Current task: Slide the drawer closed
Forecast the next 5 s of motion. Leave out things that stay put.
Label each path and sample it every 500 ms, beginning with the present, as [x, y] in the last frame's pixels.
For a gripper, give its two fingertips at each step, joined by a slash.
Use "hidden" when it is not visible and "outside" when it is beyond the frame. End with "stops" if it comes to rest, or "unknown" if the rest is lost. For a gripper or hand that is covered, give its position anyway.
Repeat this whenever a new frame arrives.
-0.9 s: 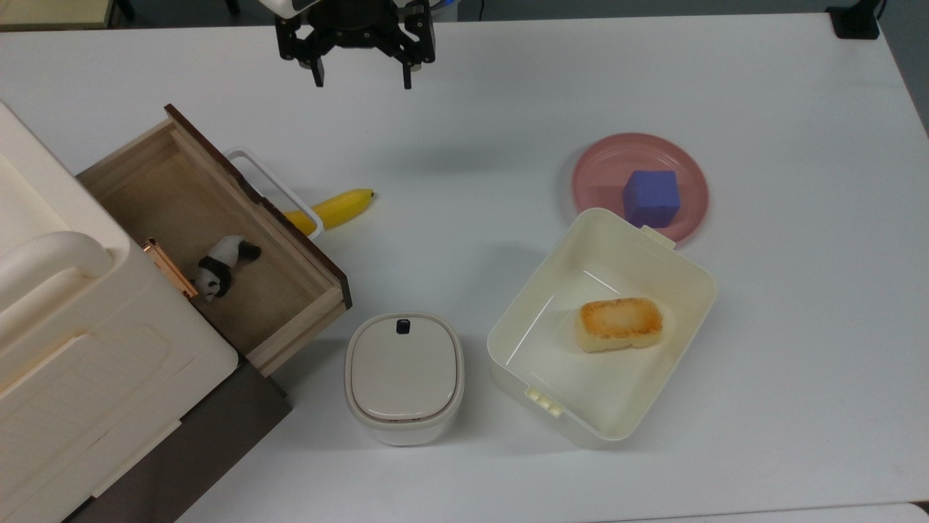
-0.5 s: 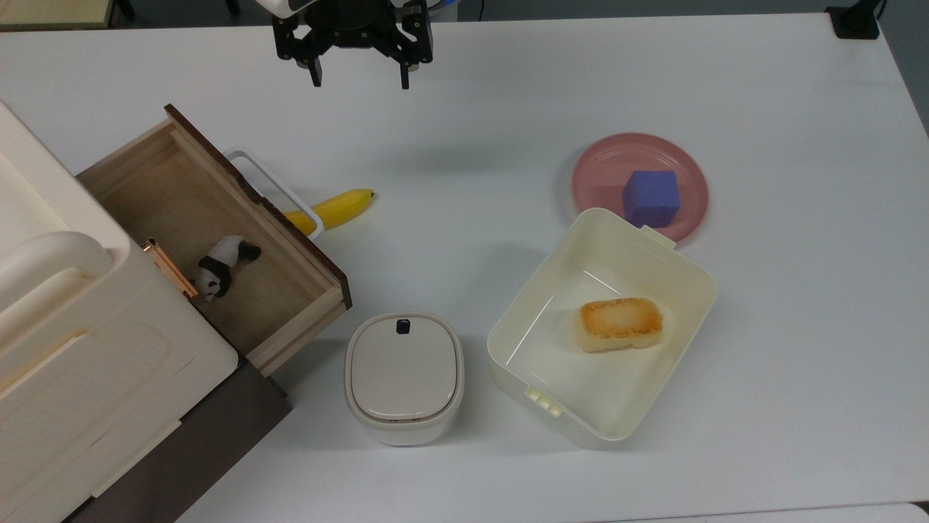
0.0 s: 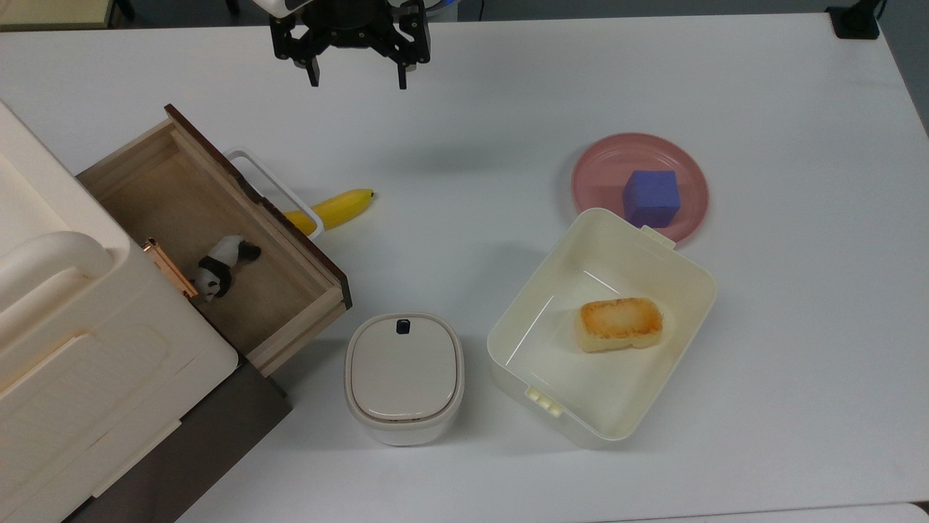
gripper: [320, 80]/[401, 82] [318, 82]/[399, 84] [324, 86]/[394, 87] [332, 89]/[390, 89] [349, 92]/[375, 92] [363, 94]/[365, 94] [373, 104]/[374, 104] [385, 128]/[386, 129] [375, 133]/[376, 133] [361, 168]/[362, 168] [326, 202]/[327, 202]

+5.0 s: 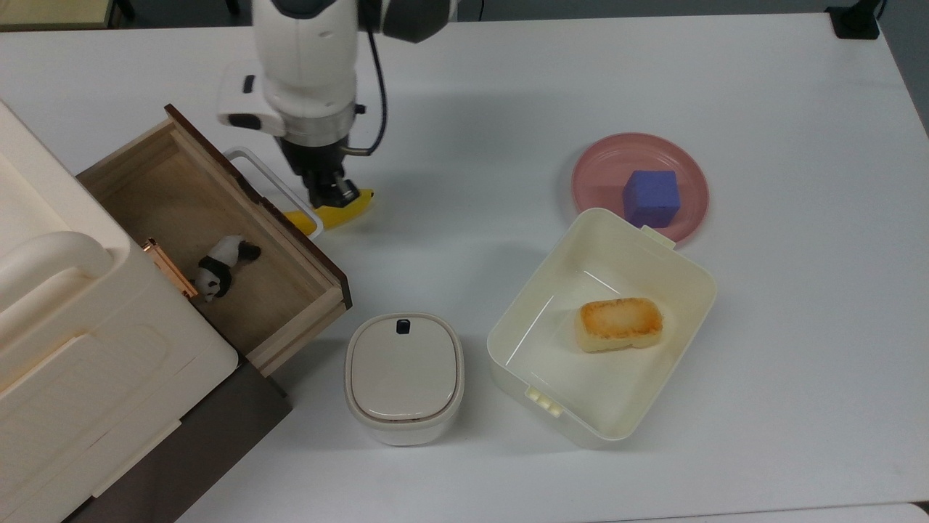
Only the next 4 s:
wooden drawer with white handle: [208, 244] [183, 258] [146, 289] [118, 313] [111, 320] stops
gripper: [321, 203]/[321, 204] [275, 206]/[276, 207] [226, 225]/[226, 225] [199, 243]/[200, 243] [192, 250]/[193, 251] [193, 245]/[194, 246] [303, 180]/[304, 181] [380, 157]/[383, 158] [359, 110]/[420, 110]

